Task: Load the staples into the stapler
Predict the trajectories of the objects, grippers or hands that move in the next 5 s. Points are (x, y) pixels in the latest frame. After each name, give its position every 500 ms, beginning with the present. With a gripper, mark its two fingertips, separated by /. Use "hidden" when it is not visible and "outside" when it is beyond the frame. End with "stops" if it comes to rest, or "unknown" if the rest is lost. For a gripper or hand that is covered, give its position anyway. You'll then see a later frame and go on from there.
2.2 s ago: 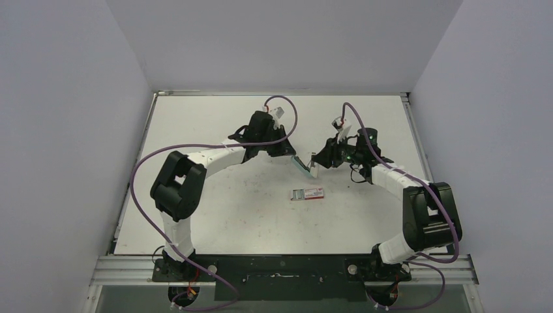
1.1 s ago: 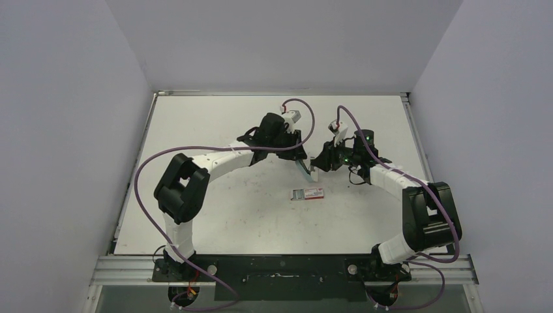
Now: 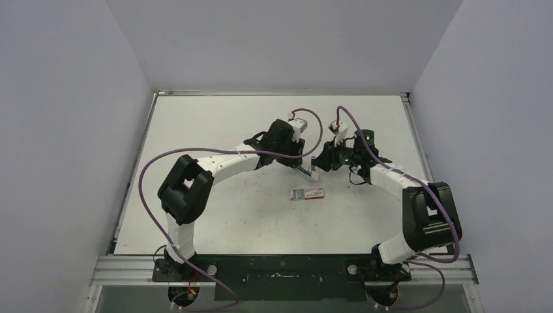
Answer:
light blue stapler: (308, 171) (309, 170) (309, 169) (310, 168) (309, 166) (305, 159) (300, 149) (298, 145) (297, 144) (294, 143) (283, 138)
robot's left gripper: (294, 159)/(301, 162) (291, 157)/(300, 161) (288, 157)/(303, 160) (298, 162)/(304, 162) (298, 160)/(303, 159) (297, 155)/(302, 155) (287, 144)/(291, 144) (283, 143)/(287, 141) (279, 138)/(282, 136) (277, 138)/(280, 136) (265, 132)/(269, 131)
robot's right gripper: (313, 161)/(318, 158) (314, 159)/(319, 156) (315, 158)/(319, 155) (315, 158)/(320, 154) (315, 157)/(320, 153) (316, 155)/(321, 151) (320, 151)/(325, 147) (318, 148)/(322, 145) (318, 148)/(322, 145) (314, 150)/(318, 147) (308, 156)/(317, 148)

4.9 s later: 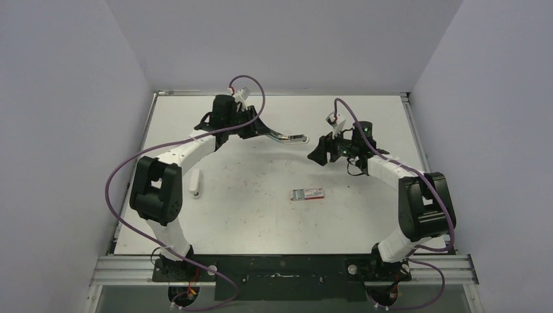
light blue stapler: (283, 137) (278, 150) (273, 154) stops
white stapler: (195, 182) (195, 182) (195, 182) (195, 182) (195, 182) hidden hidden hidden hidden (260, 193) (262, 190)
robot's left gripper: (265, 132)/(270, 131) (261, 141)/(266, 142) (258, 141)/(263, 143) (255, 143)/(264, 145) (248, 139)/(268, 142) (191, 164)/(214, 170) (192, 189)/(204, 194) (220, 189)/(224, 194) (252, 191)/(254, 205) (227, 171)/(238, 193) (194, 169)/(213, 179)
robot's right gripper: (308, 156)/(317, 148) (310, 160)/(320, 151) (312, 159)/(322, 149) (313, 159)/(323, 150) (314, 159)/(324, 150) (315, 159)/(326, 149) (316, 158)/(326, 149) (320, 161)/(331, 151) (323, 167)/(333, 156) (295, 179)/(301, 159) (264, 198)/(256, 176)

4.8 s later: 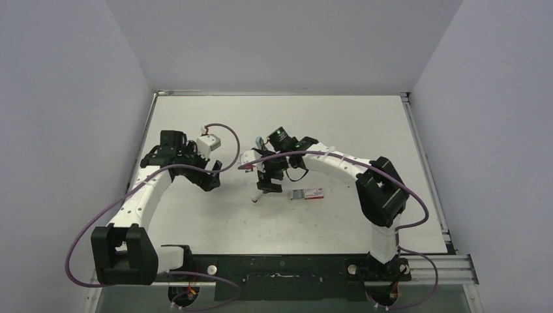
white stapler: (260, 193) (267, 184) (274, 176) (279, 167) (284, 158) (287, 154) (289, 152) (294, 146) (301, 137) (309, 138) (318, 157)
robot's left gripper: (202, 170)/(220, 184) (193, 168)/(211, 176) (226, 167)/(239, 175) (262, 157)/(271, 160) (272, 154)/(277, 154) (277, 154)/(279, 153) (279, 153)/(280, 153) (275, 148)/(277, 147) (259, 140)/(259, 139) (257, 142)/(260, 141) (247, 134)/(260, 143)
robot's right gripper: (264, 191)/(260, 168) (263, 202)/(257, 190) (265, 187)/(264, 179) (280, 154)/(282, 147) (278, 157)/(279, 149) (278, 156)/(279, 149) (283, 155)/(284, 147) (295, 144)/(296, 137) (315, 132)/(318, 128) (319, 131)/(323, 126) (330, 157)/(333, 151)

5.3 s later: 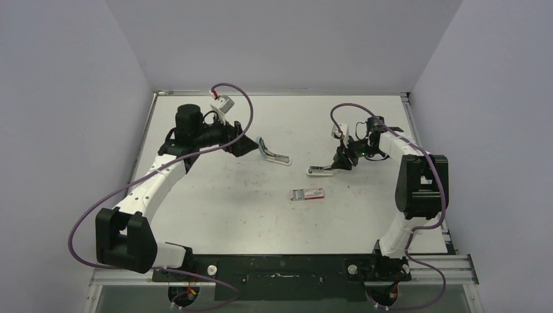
white stapler: (325, 169) (326, 163) (327, 156) (318, 152) (309, 149) (307, 150) (307, 146) (307, 140) (305, 134) (303, 136) (293, 146)
robot's left gripper: (244, 135)/(259, 145) (246, 135)/(260, 147) (278, 142)/(291, 154) (292, 145)/(306, 147) (297, 146)/(304, 144) (298, 149)/(302, 147) (296, 145)/(299, 142) (287, 136)/(288, 133) (285, 134)/(288, 132) (282, 136)/(285, 134) (280, 136)/(284, 135)
robot's right gripper: (331, 166)/(333, 160) (332, 167)/(333, 161) (328, 157)/(331, 150) (311, 150)/(313, 142) (308, 149)/(311, 142) (307, 151)/(309, 143) (316, 143)/(318, 136) (319, 138)/(321, 133) (318, 132)/(321, 128) (314, 132)/(319, 127) (329, 139)/(340, 131)

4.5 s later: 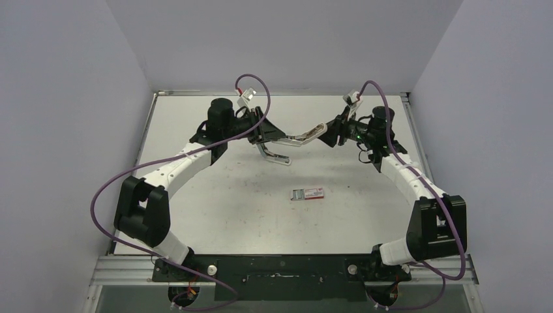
white stapler: (302, 137) (292, 147) (282, 159) (274, 179) (271, 180) (268, 181) stops
robot's left gripper: (282, 136)/(285, 134) (280, 136)/(284, 134) (262, 157)/(266, 157) (259, 175)/(262, 174) (257, 176)/(261, 175) (256, 179)/(259, 179) (252, 180)/(259, 179) (249, 178)/(259, 177) (239, 176)/(252, 177) (215, 149)/(236, 155) (209, 148)/(231, 153)
robot's right gripper: (314, 133)/(319, 127) (330, 139)/(340, 131) (324, 142)/(335, 131) (324, 150)/(334, 139) (324, 151)/(334, 140) (324, 152)/(334, 141) (324, 152)/(334, 141) (322, 154)/(333, 141) (311, 169)/(319, 153) (305, 199)/(307, 179) (307, 199)/(307, 188)

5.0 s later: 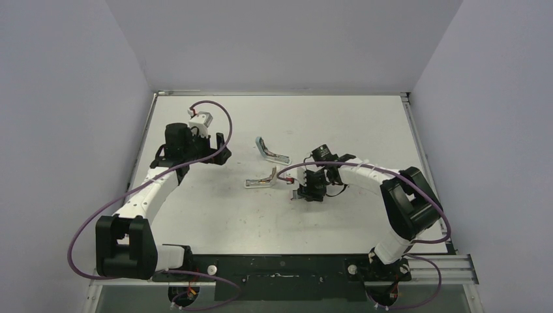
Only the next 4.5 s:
red and white staple box: (308, 195) (320, 196) (333, 195) stops
robot's left gripper: (209, 148)/(231, 153) (205, 146)/(227, 151) (197, 143)/(220, 147) (194, 137)/(218, 142) (200, 143)/(222, 150) (199, 145)/(222, 153) stops
robot's right gripper: (307, 199)/(307, 189) (321, 200)/(319, 191) (336, 200)/(331, 181) (333, 171)/(344, 147) (330, 174)/(347, 156) (320, 192)/(335, 173) (321, 198)/(327, 189) (321, 197)/(326, 190) stops

